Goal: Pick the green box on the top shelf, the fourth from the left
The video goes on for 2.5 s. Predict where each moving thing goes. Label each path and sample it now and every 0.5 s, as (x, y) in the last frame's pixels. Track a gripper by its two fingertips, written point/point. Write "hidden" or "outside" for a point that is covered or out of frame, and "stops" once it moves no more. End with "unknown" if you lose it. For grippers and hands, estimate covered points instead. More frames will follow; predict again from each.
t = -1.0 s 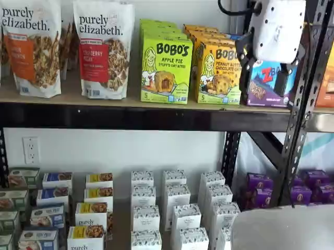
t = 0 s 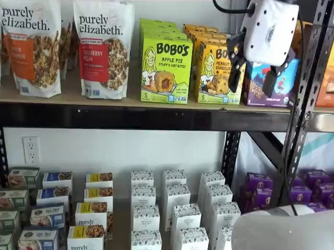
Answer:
white gripper with black fingers: (233, 91)/(268, 96) (223, 89)/(257, 94) (214, 87)/(248, 93) (207, 84)/(241, 88) (200, 78)/(233, 81) (194, 73)/(227, 77)

